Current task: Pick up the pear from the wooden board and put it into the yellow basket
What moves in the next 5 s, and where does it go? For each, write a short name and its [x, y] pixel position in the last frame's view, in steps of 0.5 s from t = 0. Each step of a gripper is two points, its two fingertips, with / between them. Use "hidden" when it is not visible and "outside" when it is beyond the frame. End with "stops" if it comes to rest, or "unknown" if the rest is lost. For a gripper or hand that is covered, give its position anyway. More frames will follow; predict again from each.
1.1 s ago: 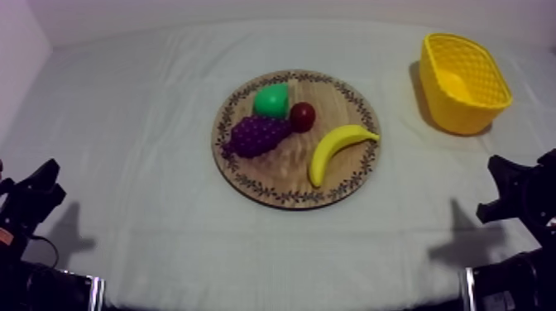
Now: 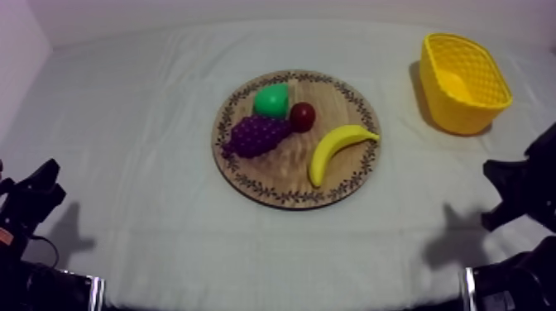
green pear: [272, 102] [272, 102] [272, 102] [272, 102] [272, 102] [272, 102] [271, 101] [269, 101] [280, 78] [327, 22] [415, 4]
robot's right gripper: [485, 165]/[485, 165] [478, 98]/[479, 98] [393, 29]/[393, 29] [306, 30]/[307, 29] [266, 56]/[311, 46] [251, 74]/[303, 63] [243, 96]/[289, 85] [250, 105]/[285, 94] [262, 84]/[297, 74] [303, 13]/[343, 9] outside

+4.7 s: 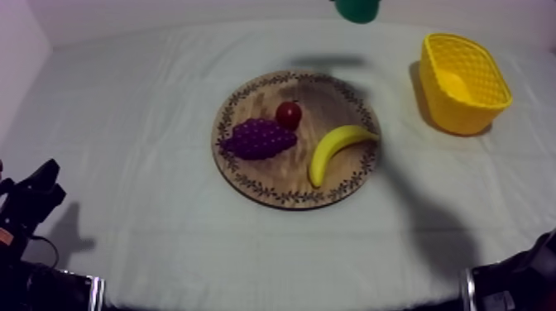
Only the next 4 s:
green pear: [357, 3] [453, 4] [468, 44] [479, 78] [473, 87] [468, 96] stops
robot's right gripper: outside outside/[469, 4] [475, 35]/[504, 42] [457, 75]/[491, 78] [458, 42]/[505, 46] [483, 16]/[505, 20] [528, 82]/[529, 82] [504, 147]/[504, 147] [492, 160]/[492, 159]

